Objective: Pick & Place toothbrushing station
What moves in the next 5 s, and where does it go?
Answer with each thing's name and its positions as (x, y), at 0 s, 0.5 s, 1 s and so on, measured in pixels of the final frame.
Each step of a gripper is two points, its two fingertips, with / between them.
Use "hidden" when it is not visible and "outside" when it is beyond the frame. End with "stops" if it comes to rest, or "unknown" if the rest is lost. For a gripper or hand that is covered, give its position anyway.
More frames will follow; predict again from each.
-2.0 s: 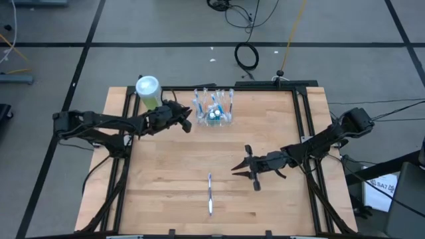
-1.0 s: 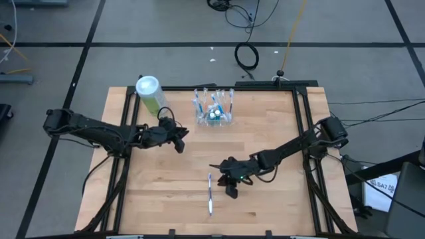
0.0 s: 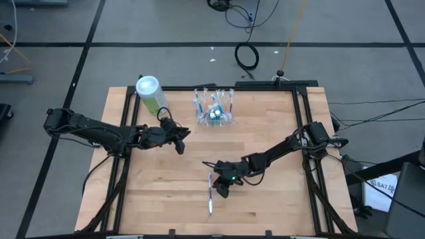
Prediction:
white and blue toothbrush: (210, 194) (208, 195) (206, 196) (204, 197) (203, 197) (203, 197) (204, 197) (205, 197) (203, 192) (201, 181) (214, 151)
robot's right gripper: (212, 186)/(213, 184) (212, 185)/(213, 183) (206, 189)/(207, 187) (205, 190)/(206, 187) (201, 189)/(202, 186) (201, 188)/(202, 185) (200, 190)/(201, 187) (200, 189)/(200, 189) (195, 186)/(195, 186) (199, 178)/(199, 178) (214, 148)/(214, 148)

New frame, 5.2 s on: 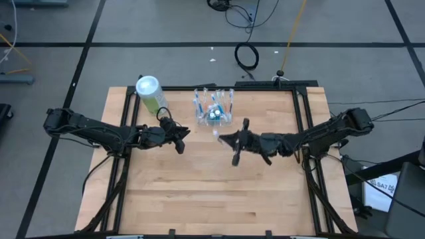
white and blue toothbrush: (220, 139) (221, 115) (228, 103) (228, 102) (228, 103) (229, 107) stops
robot's left gripper: (189, 129)/(191, 131) (189, 128)/(191, 131) (189, 127)/(191, 129) (190, 125)/(192, 128) (190, 125)/(192, 128) (190, 125)/(192, 127) (189, 124)/(191, 127) (189, 124)/(191, 127) (189, 125)/(191, 128) (178, 128)/(180, 130) (170, 132)/(172, 135)
robot's right gripper: (219, 137)/(219, 137) (222, 115)/(222, 115) (229, 101)/(229, 101) (230, 99)/(230, 99) (229, 100)/(229, 100) (235, 106)/(235, 106) (232, 110)/(232, 110) (232, 111)/(235, 108) (241, 120)/(244, 114) (254, 132)/(256, 125) (258, 140)/(258, 132)

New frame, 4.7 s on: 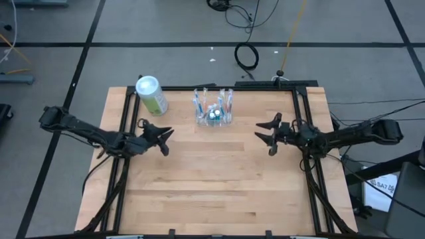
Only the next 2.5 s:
robot's left gripper: (173, 128)/(175, 131) (168, 132)/(170, 134) (171, 144)/(172, 147) stops
robot's right gripper: (255, 135)/(256, 128) (258, 139)/(259, 131) (272, 115)/(275, 109) stops

